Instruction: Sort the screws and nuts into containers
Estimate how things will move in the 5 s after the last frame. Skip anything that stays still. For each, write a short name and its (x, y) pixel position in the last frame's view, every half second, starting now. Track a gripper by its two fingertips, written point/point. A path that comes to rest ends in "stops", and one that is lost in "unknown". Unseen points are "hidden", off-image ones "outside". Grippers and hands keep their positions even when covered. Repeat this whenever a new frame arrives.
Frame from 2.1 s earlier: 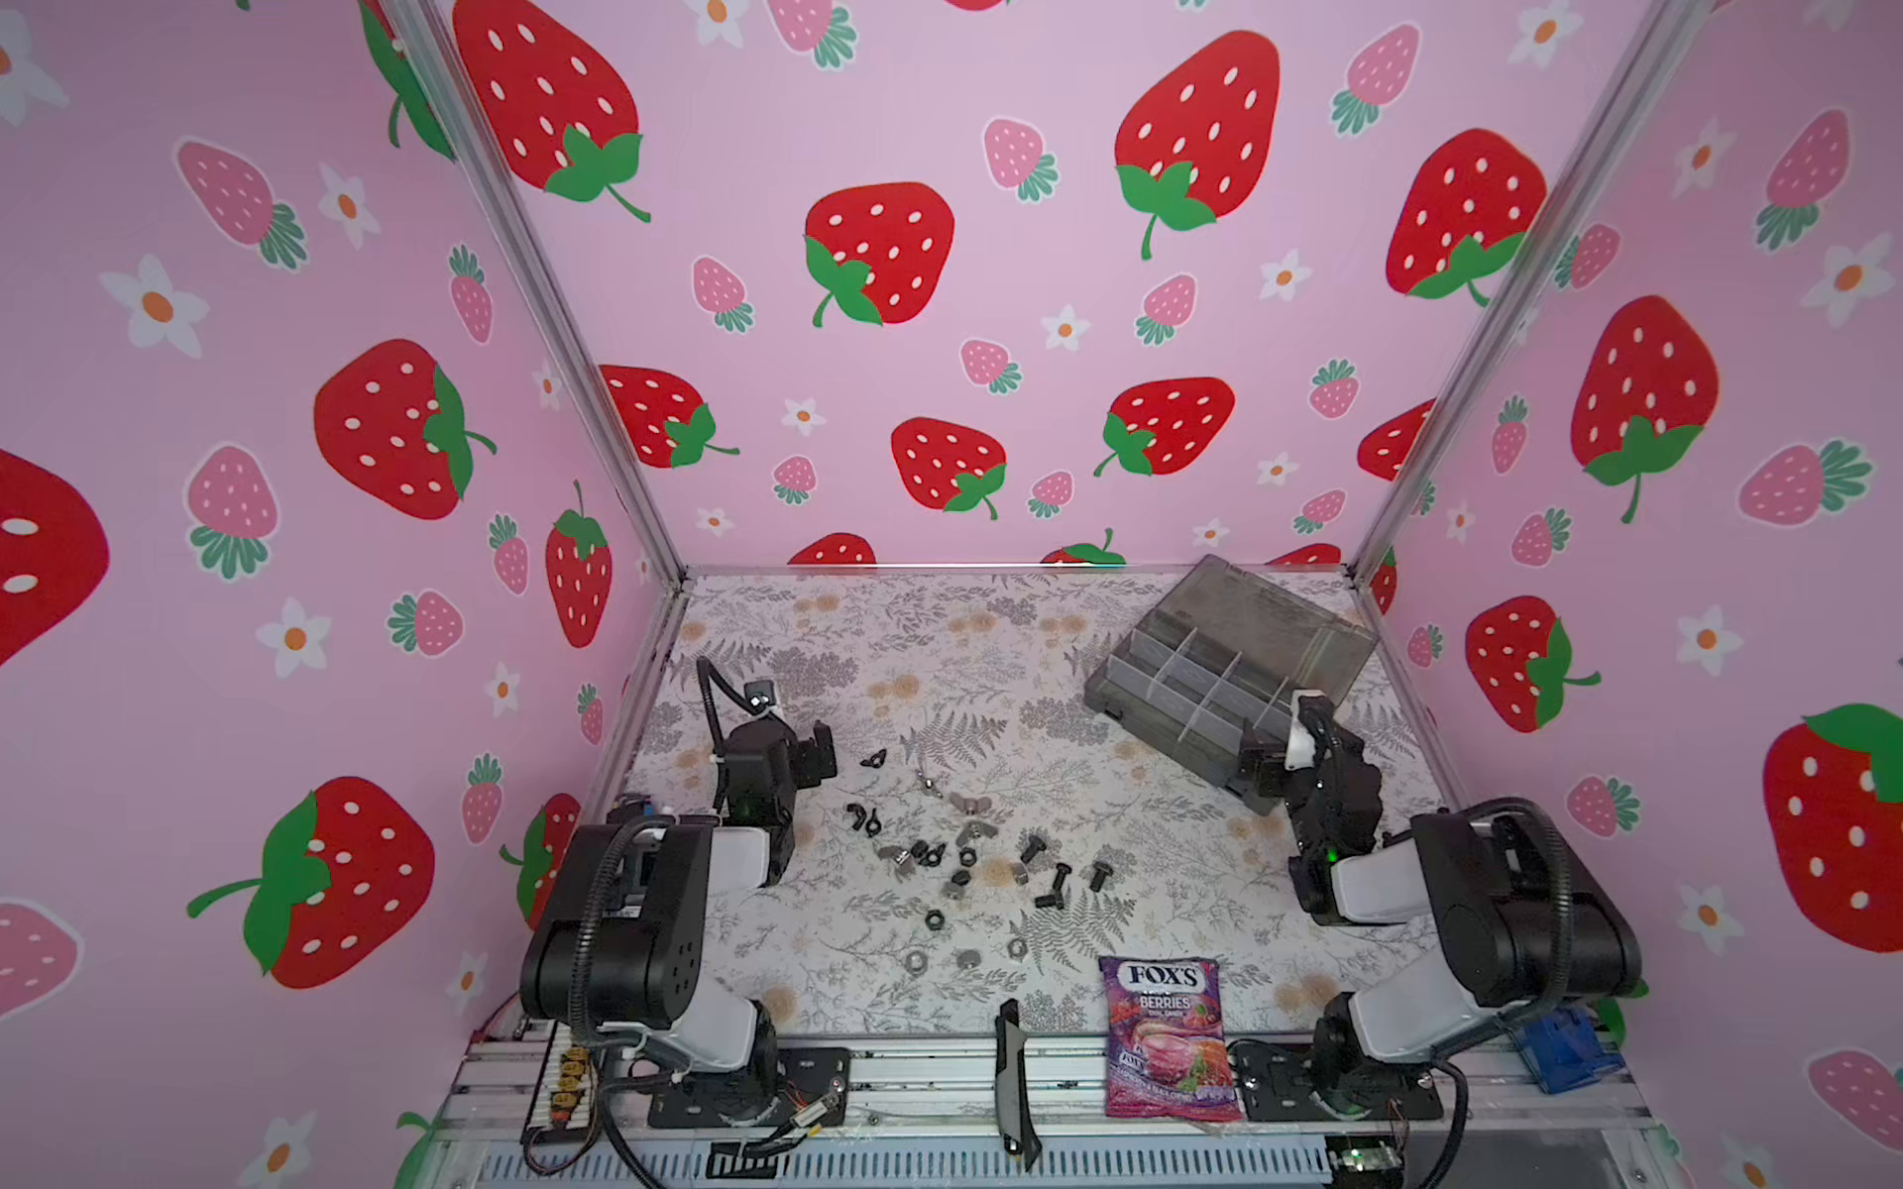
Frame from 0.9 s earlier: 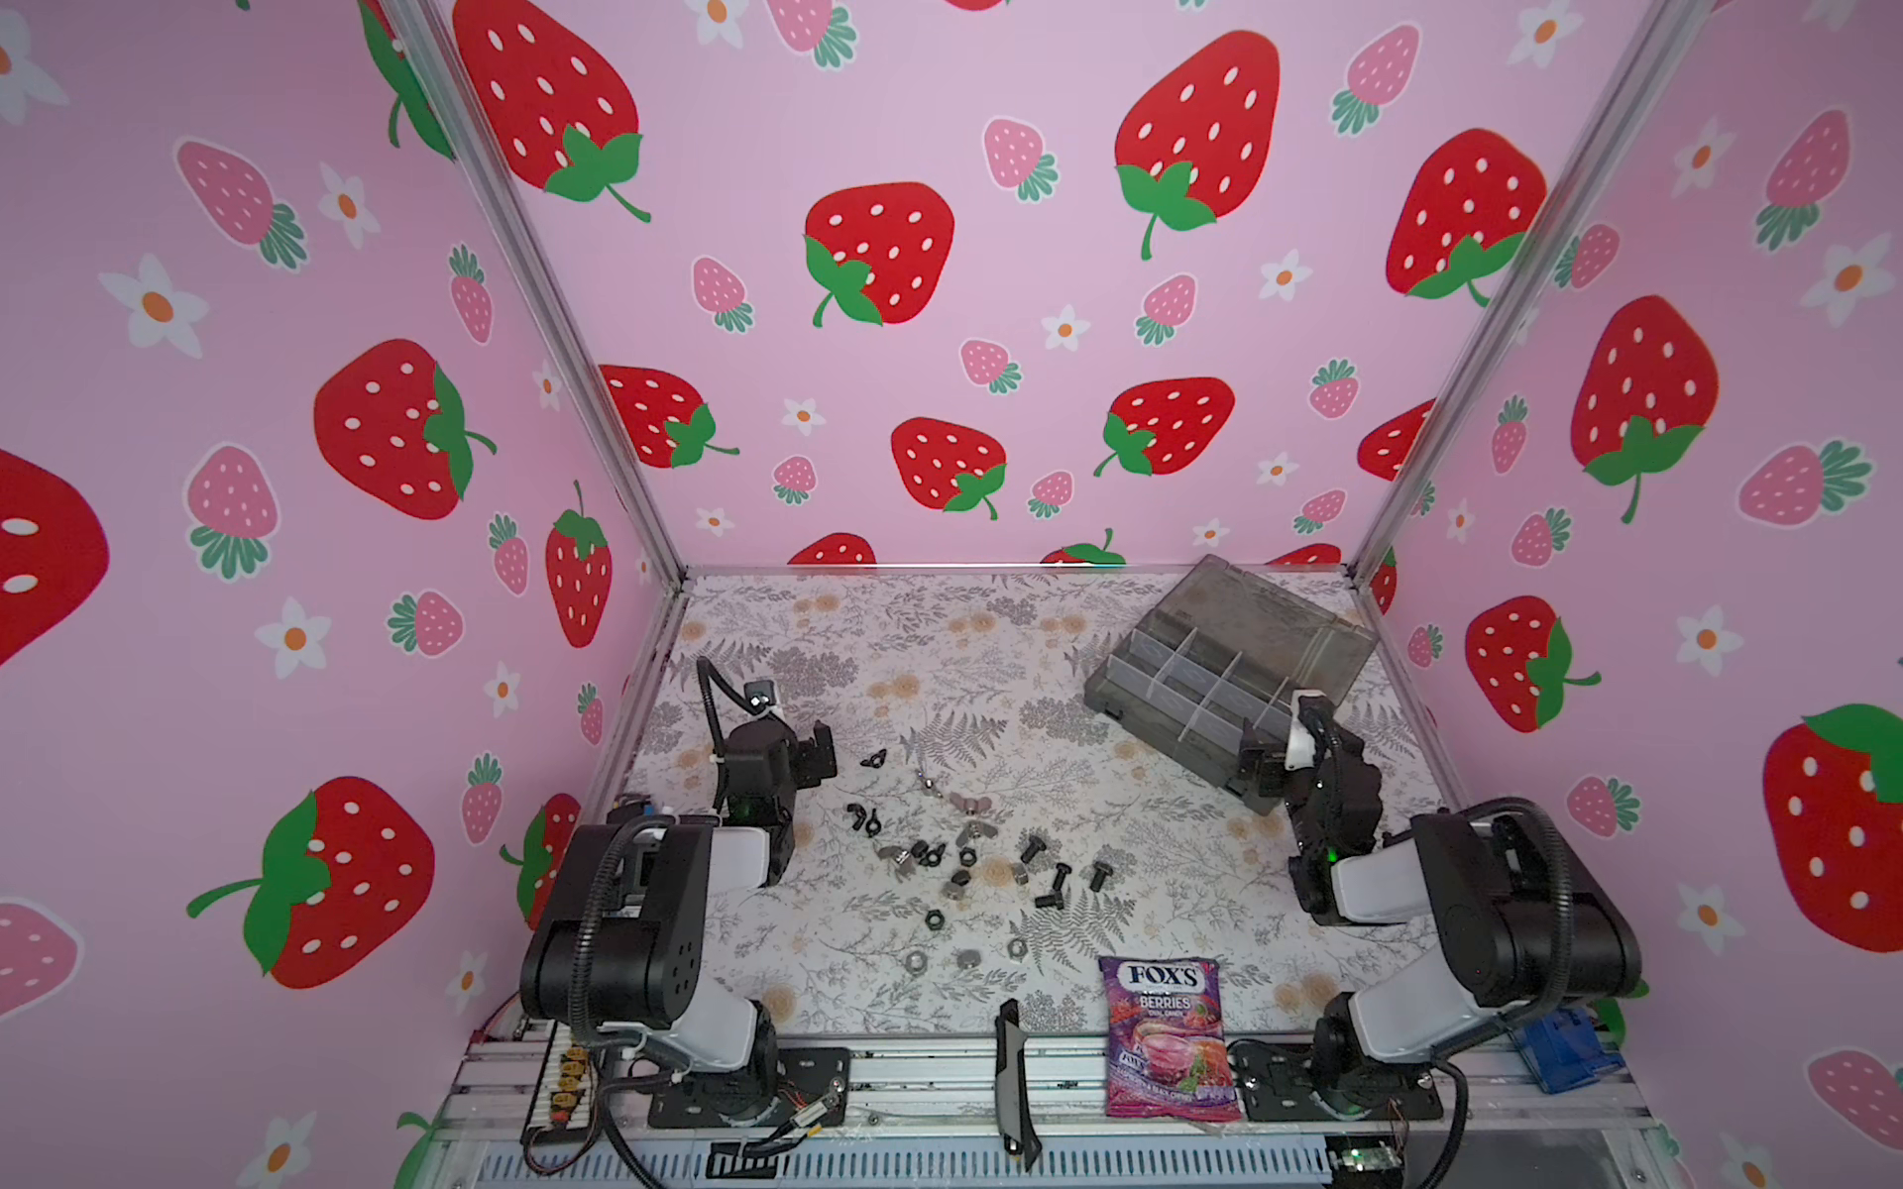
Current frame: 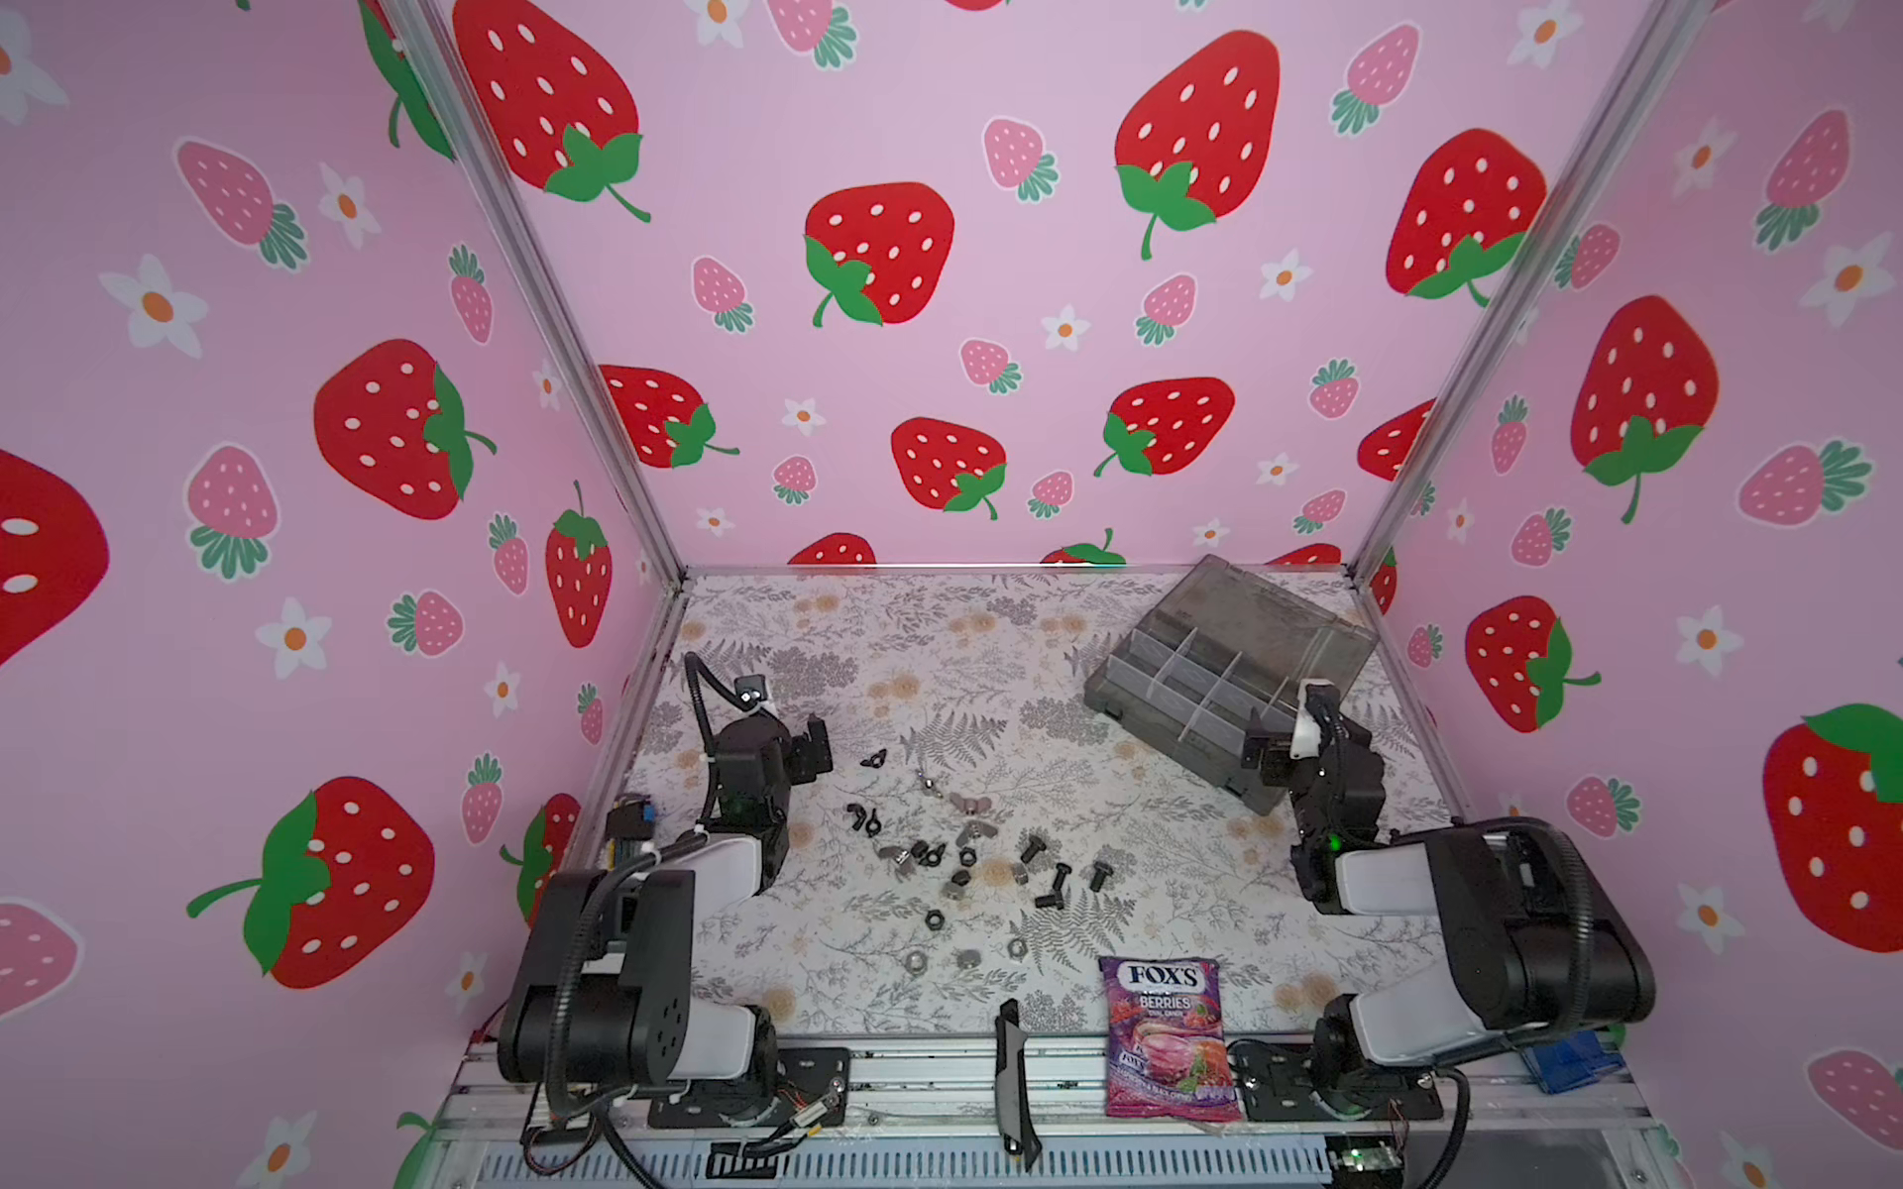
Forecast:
grey compartment organizer box: (1228, 678) (1228, 678) (1228, 678) (1224, 679) (1210, 682) (1163, 684) (1103, 677) (1082, 672) stops
robot's left gripper: (738, 725)/(809, 715) (705, 702)/(782, 676) (724, 739)/(795, 707) (729, 737)/(800, 706) (725, 735)/(796, 704) (721, 735)/(793, 702) (720, 734)/(792, 701) (732, 759)/(801, 724) (764, 787)/(827, 749) (748, 801)/(807, 753) (740, 806)/(799, 756)
robot's right gripper: (1256, 708)/(1329, 714) (1320, 647)/(1378, 677) (1303, 726)/(1334, 747) (1300, 733)/(1322, 748) (1296, 743)/(1300, 746) (1251, 734)/(1255, 735) (1189, 710)/(1193, 711) (1182, 703)/(1207, 708) (1165, 687)/(1193, 691) (956, 756)/(977, 746) (927, 790)/(942, 779)

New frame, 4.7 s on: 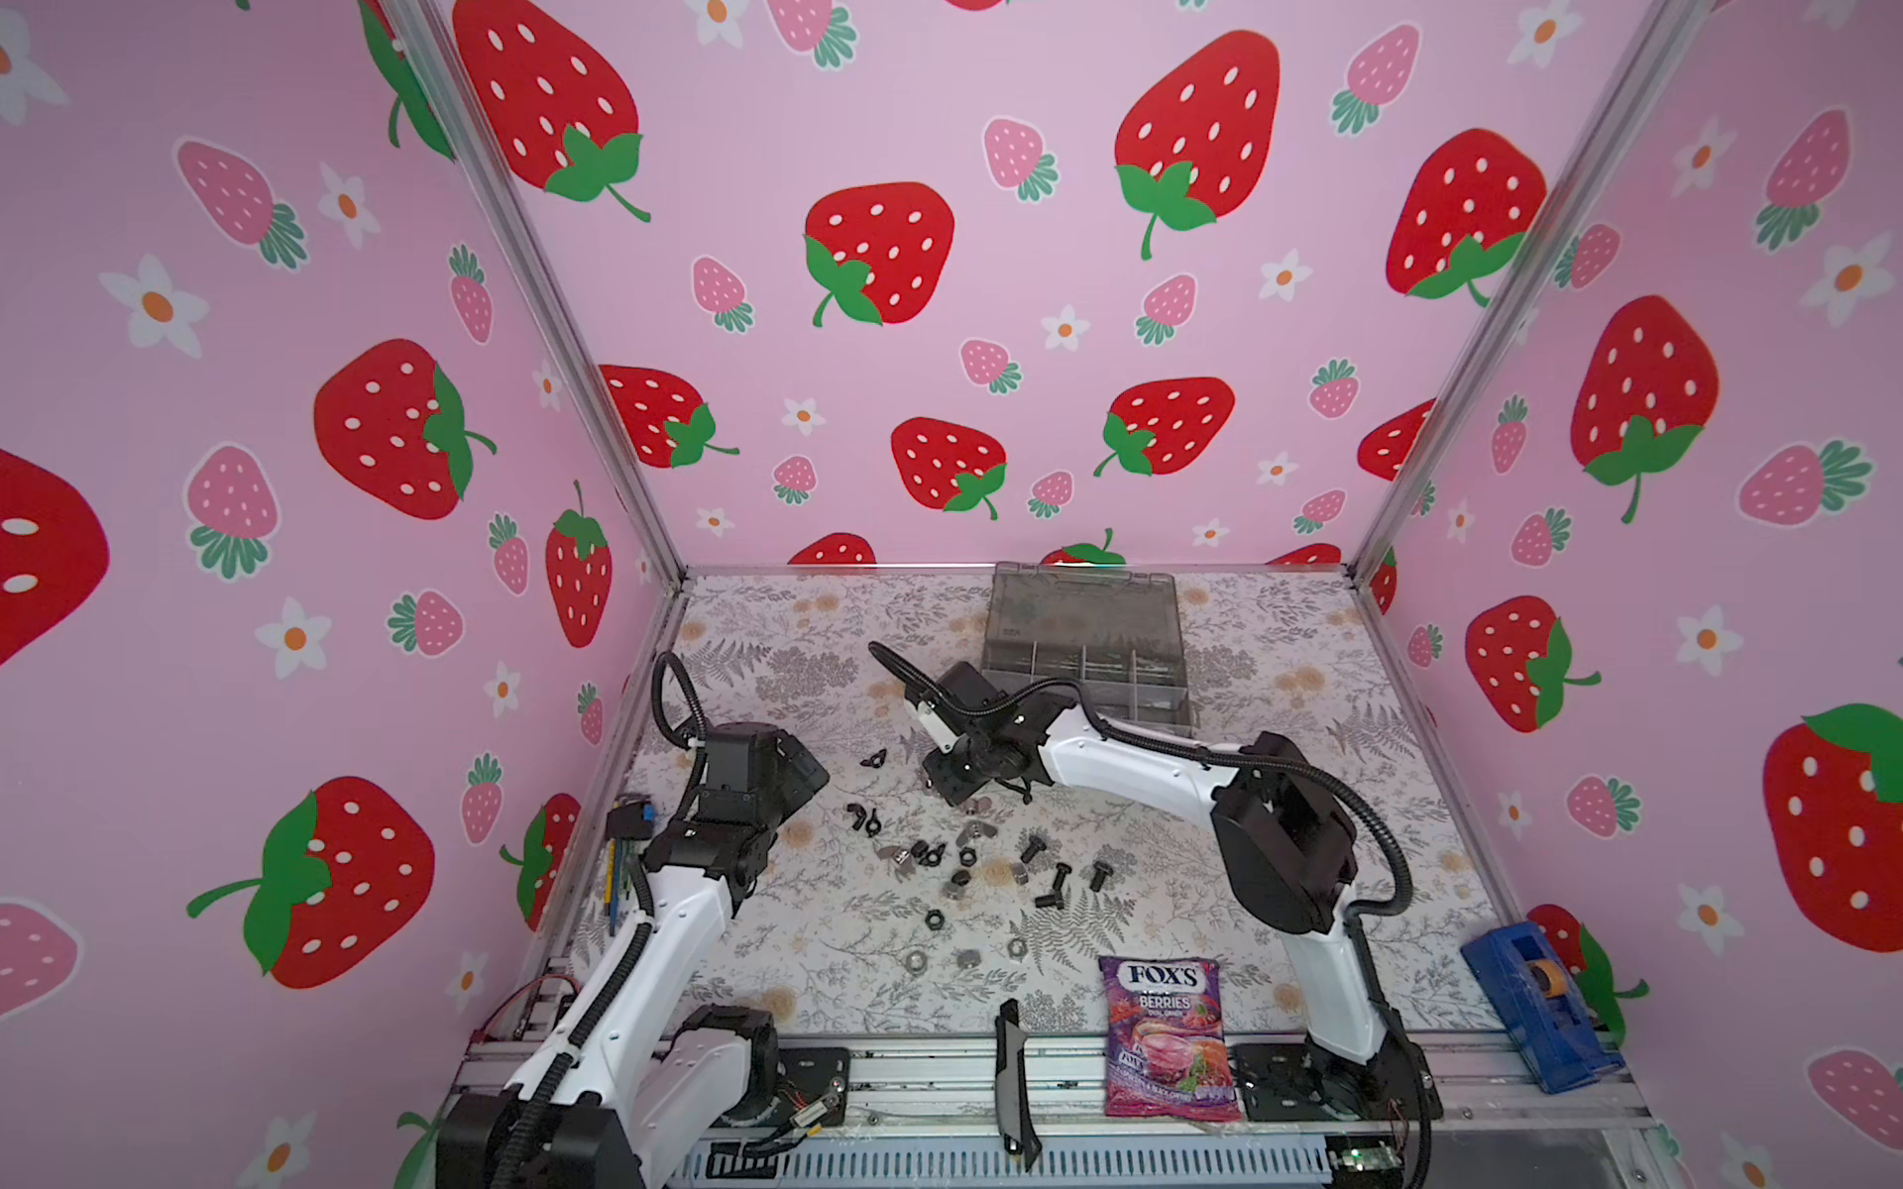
robot's right gripper: (933, 777)/(948, 767) (929, 794)/(942, 784) (935, 798)/(937, 796) (943, 778)/(944, 777) (1001, 726)/(1002, 726) (1019, 732)/(1020, 732) (1020, 740)/(1030, 735) (1000, 736)/(1015, 728) (964, 798)/(989, 782) stops

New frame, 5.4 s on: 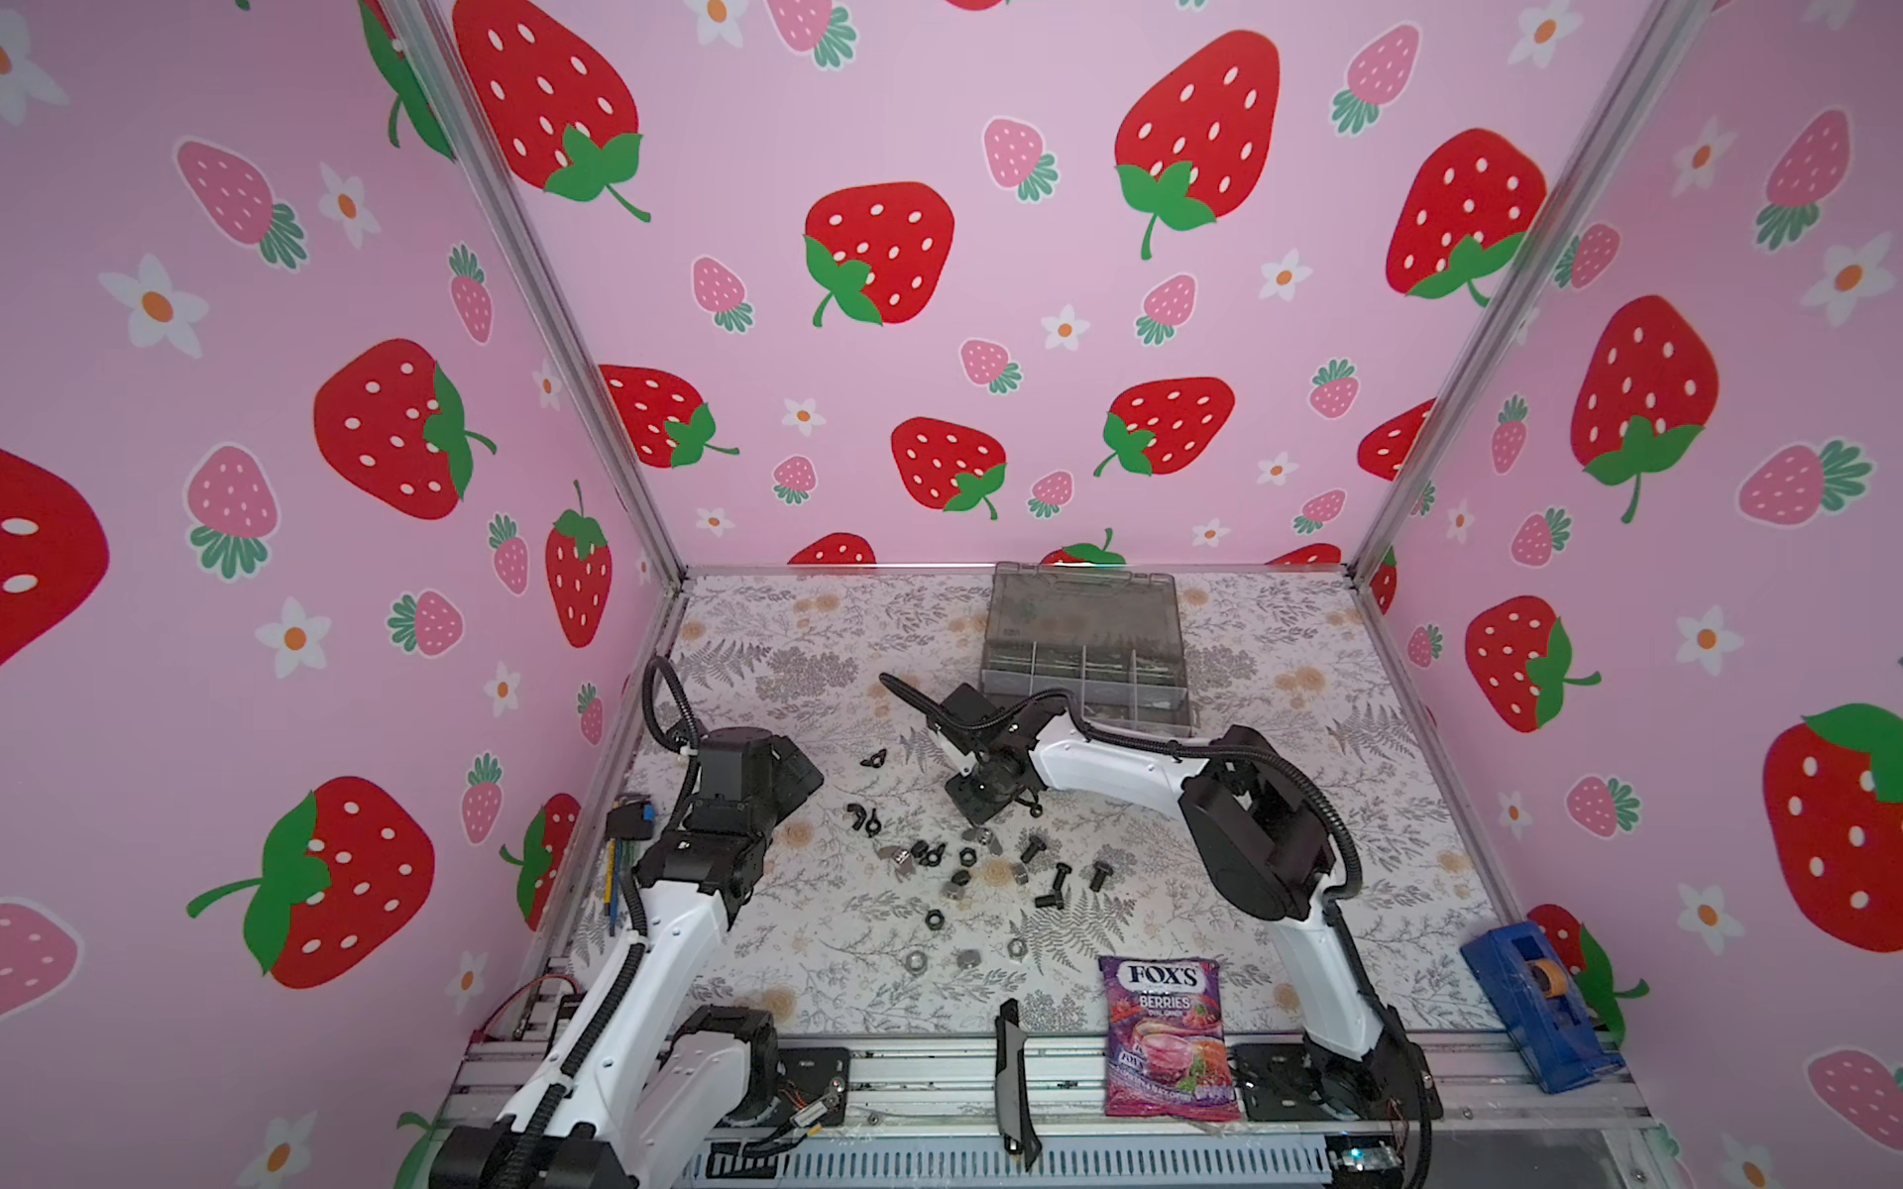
robot's right gripper: (968, 803)/(984, 792) (968, 801)/(977, 796) (969, 761)/(978, 756) (1040, 718)/(1049, 715) (1050, 732)/(1059, 729) (1046, 738)/(1065, 733) (1009, 753)/(1029, 744) (979, 812)/(1003, 795) (977, 843)/(1001, 823) stops

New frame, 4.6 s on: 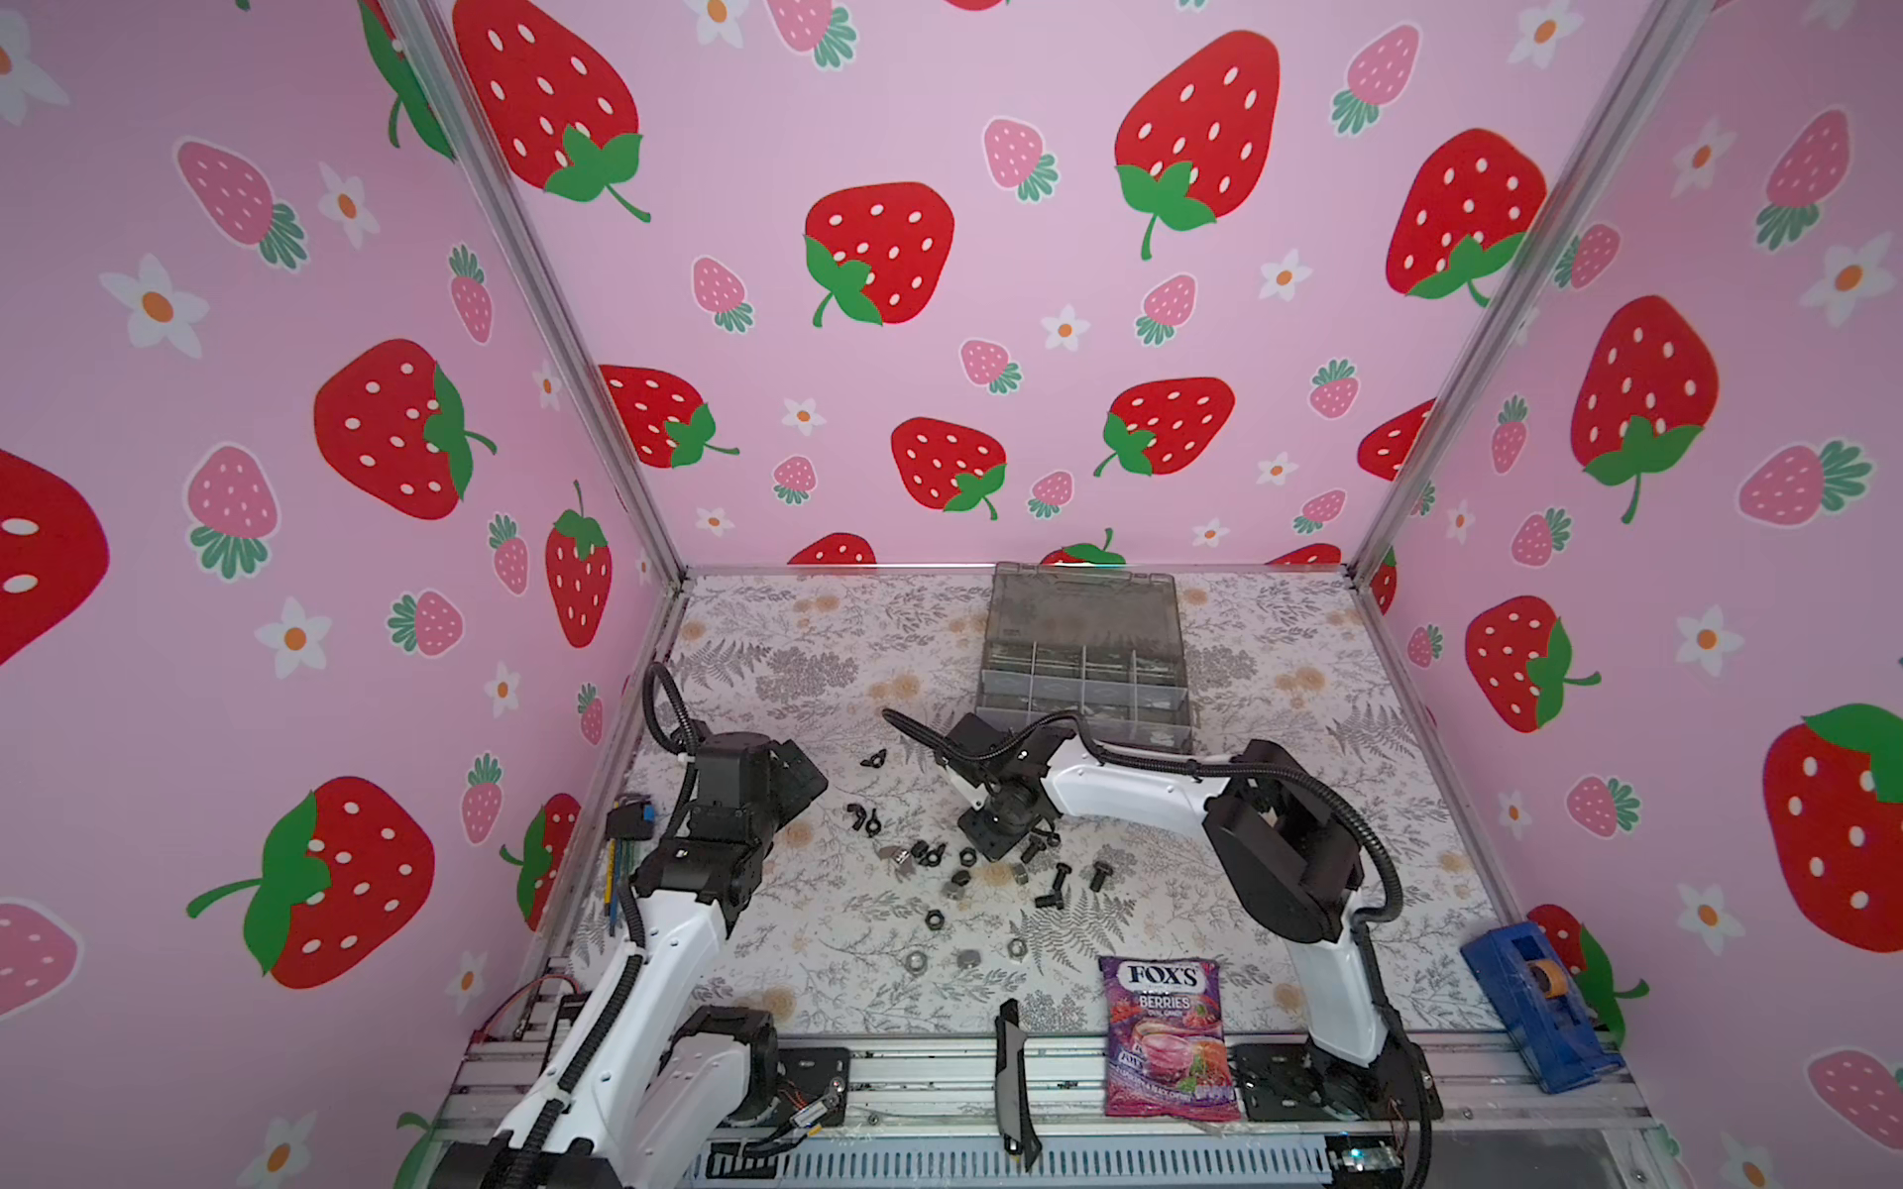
robot's left gripper: (740, 803)/(800, 755) (740, 803)/(800, 755) (735, 804)/(795, 755) (734, 804)/(794, 755) (734, 804)/(794, 755) (734, 804)/(794, 755) (735, 805)/(794, 755) (734, 805)/(794, 756) (720, 822)/(779, 769) (700, 835)/(758, 777) (699, 836)/(757, 778)
robot's right gripper: (980, 841)/(999, 826) (982, 833)/(991, 826) (987, 809)/(995, 803) (1041, 726)/(1051, 723) (1053, 722)/(1063, 719) (1060, 731)/(1071, 727) (1054, 733)/(1076, 727) (995, 739)/(1018, 729) (901, 803)/(922, 784) (880, 855)/(899, 831) (890, 862)/(906, 840)

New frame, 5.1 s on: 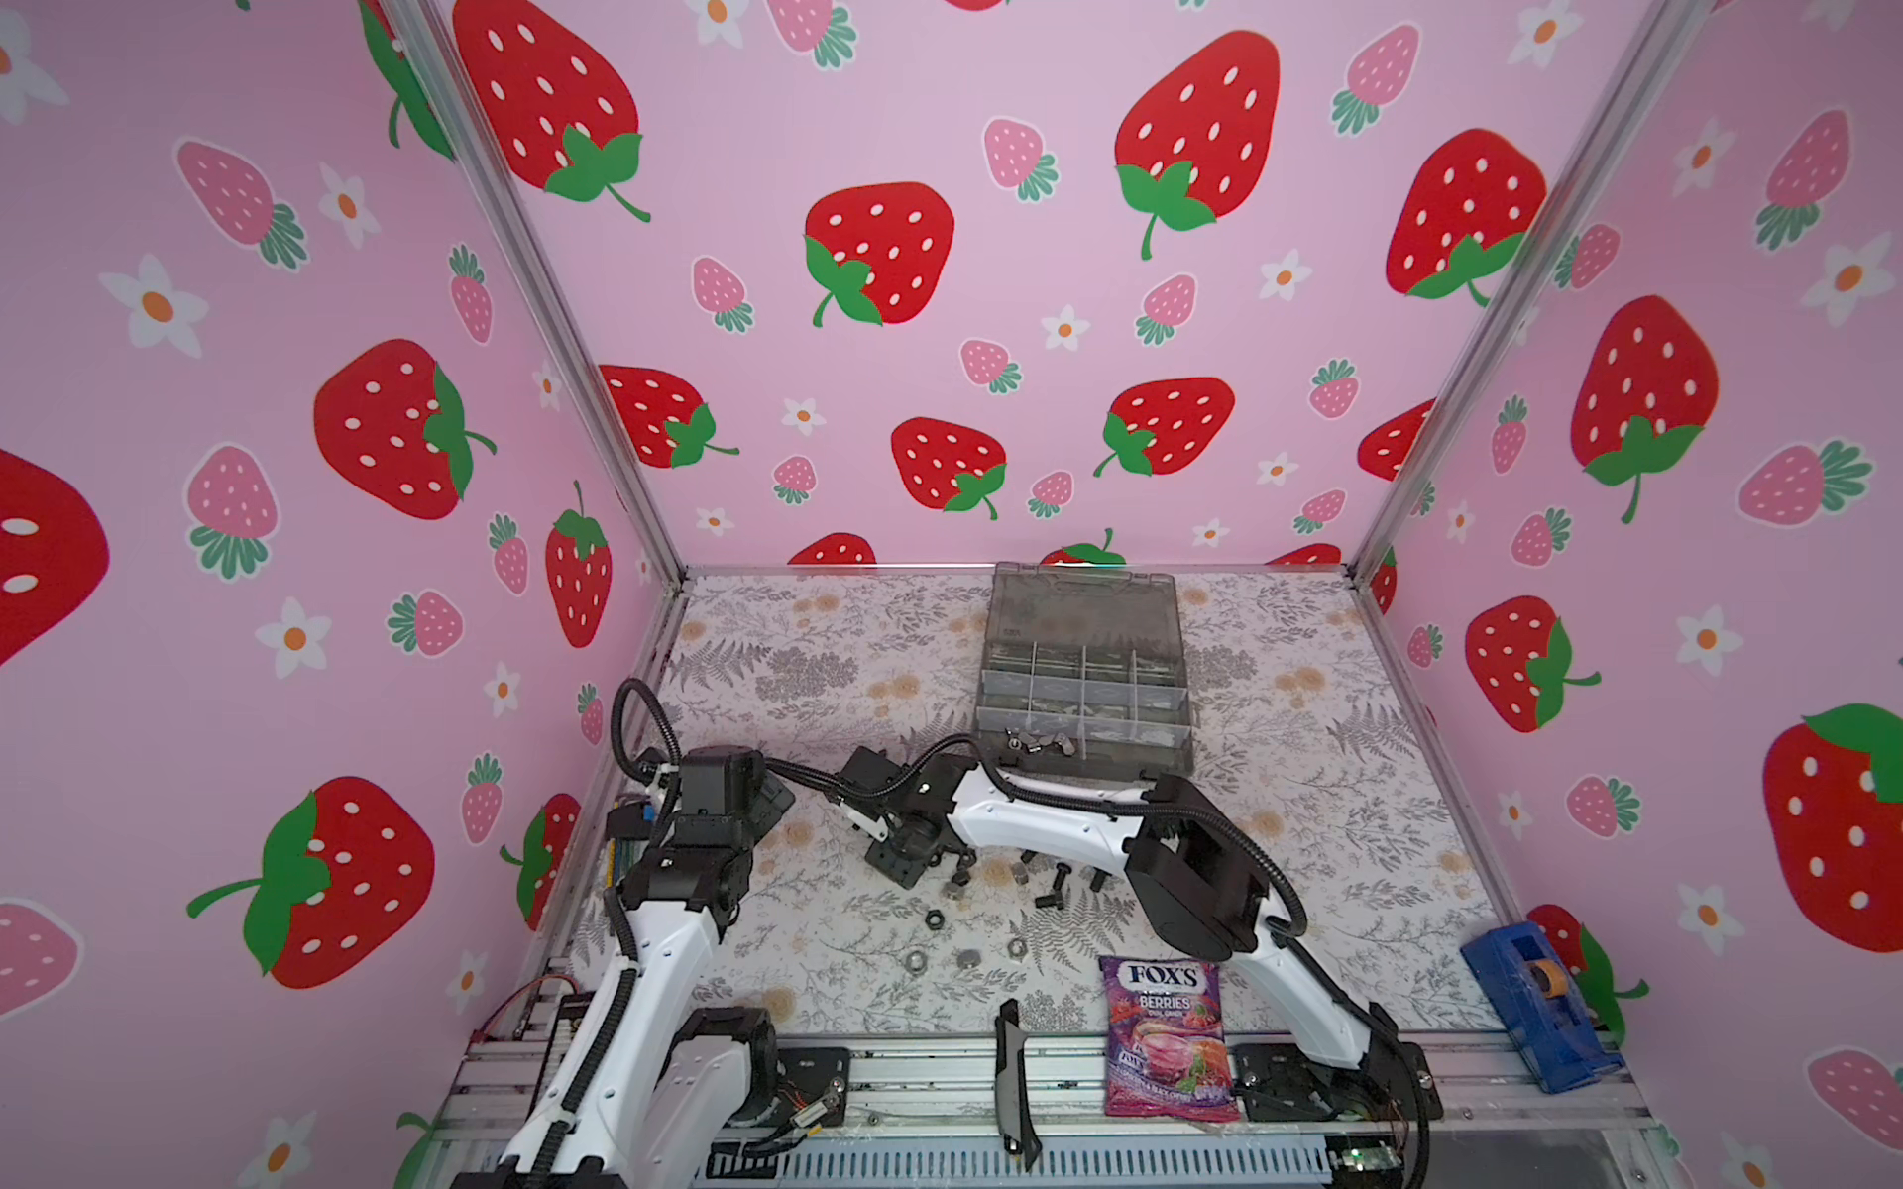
robot's left gripper: (699, 837)/(757, 779) (697, 844)/(754, 784) (701, 845)/(757, 786) (702, 842)/(758, 783) (701, 842)/(757, 783) (708, 843)/(764, 784) (717, 844)/(773, 787) (718, 843)/(773, 786) (718, 843)/(774, 786) (720, 838)/(777, 783) (755, 822)/(816, 778)
robot's right gripper: (891, 863)/(906, 843) (890, 869)/(902, 851) (893, 865)/(900, 856) (896, 861)/(903, 852) (928, 788)/(936, 780) (1025, 726)/(1035, 723) (1045, 725)/(1055, 722) (1051, 723)/(1060, 720) (1052, 730)/(1066, 727) (1048, 729)/(1068, 724) (1050, 710)/(1112, 703)

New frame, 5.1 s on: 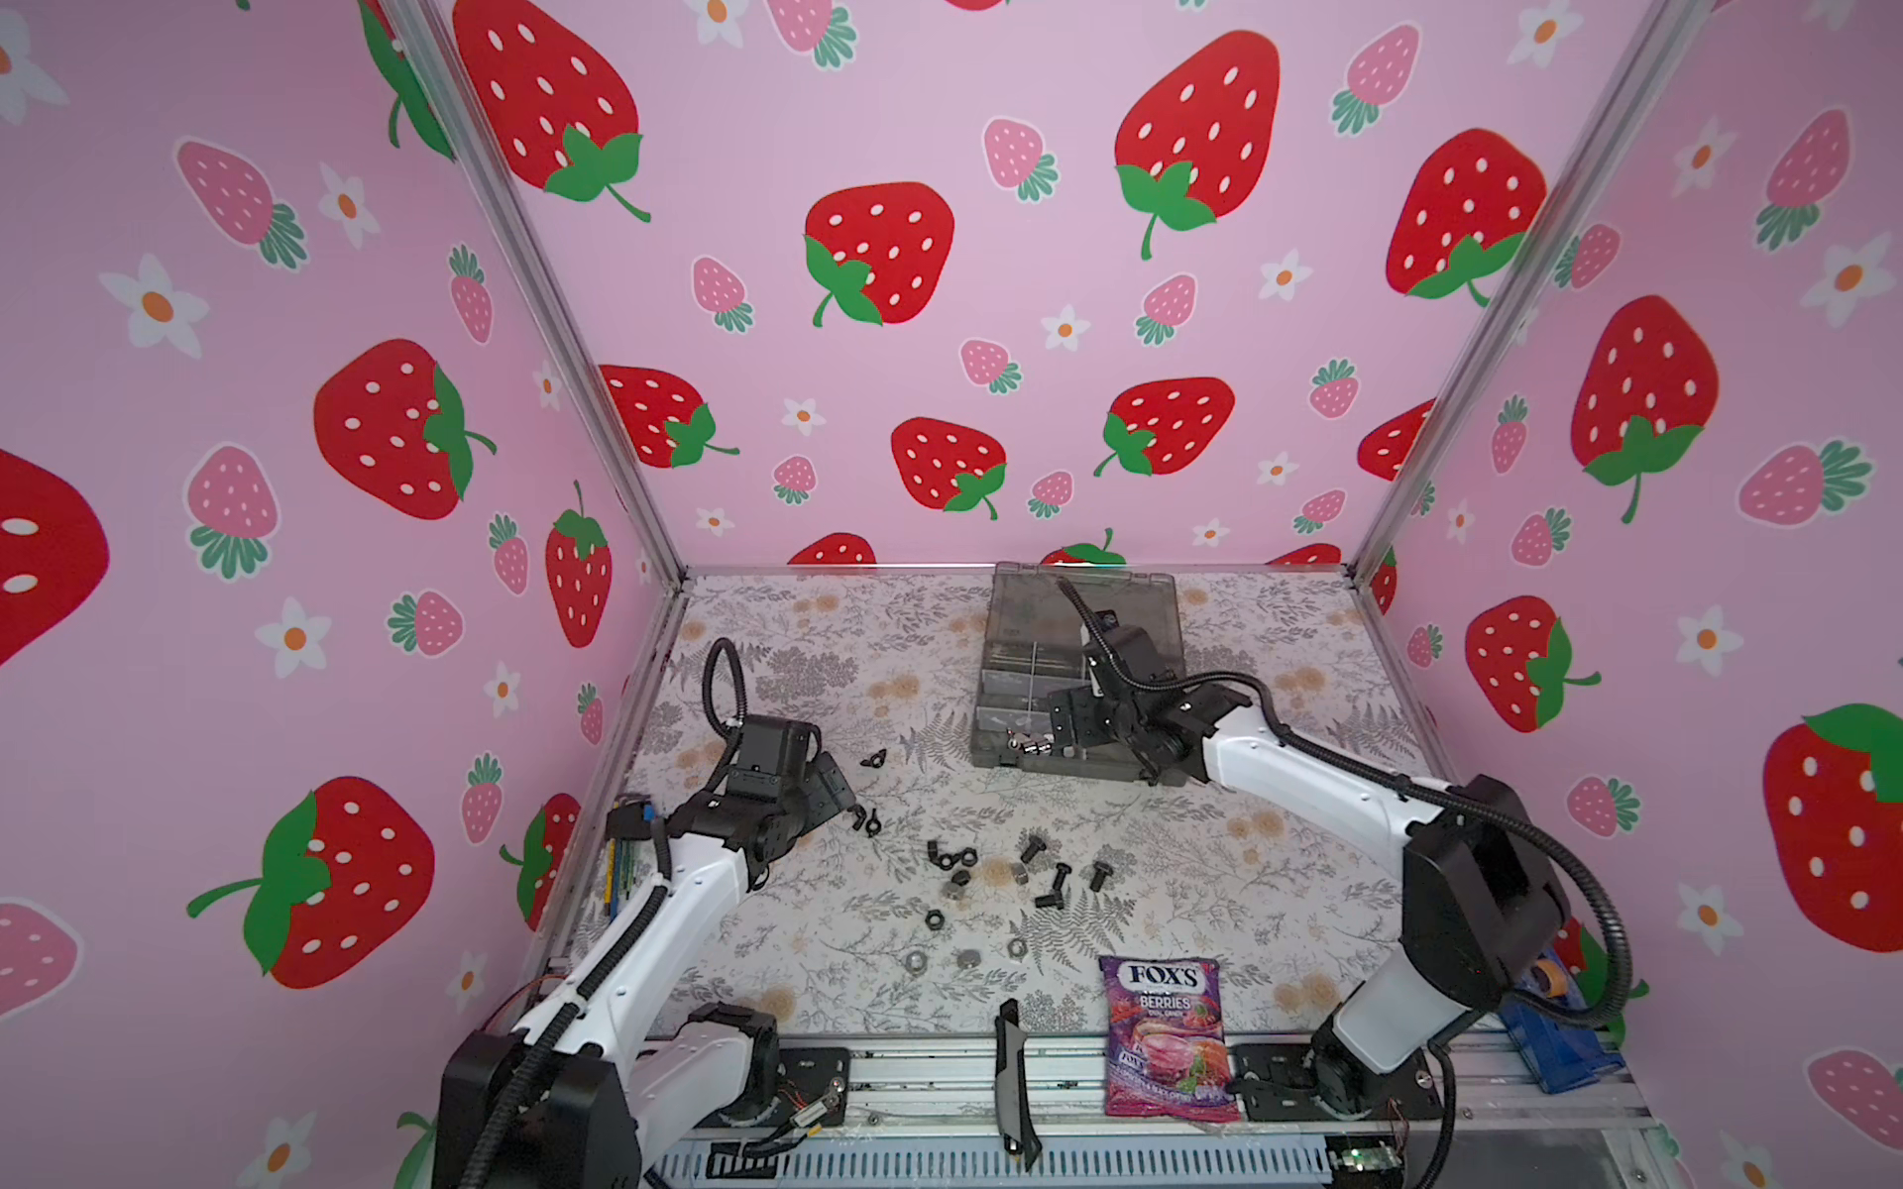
robot's left gripper: (770, 818)/(834, 780) (835, 826)/(876, 815) (866, 830)/(880, 828) (873, 829)/(877, 828) (880, 809)/(883, 809) (951, 704)/(954, 704) (1007, 683)/(1010, 683) (1005, 696)/(1017, 697) (993, 685)/(1018, 687) (904, 727)/(934, 724) (824, 793)/(852, 783)
robot's right gripper: (1056, 704)/(1124, 699) (1099, 705)/(1170, 712) (1118, 694)/(1190, 708) (1121, 693)/(1193, 708) (1123, 693)/(1195, 709) (1136, 695)/(1208, 716) stops

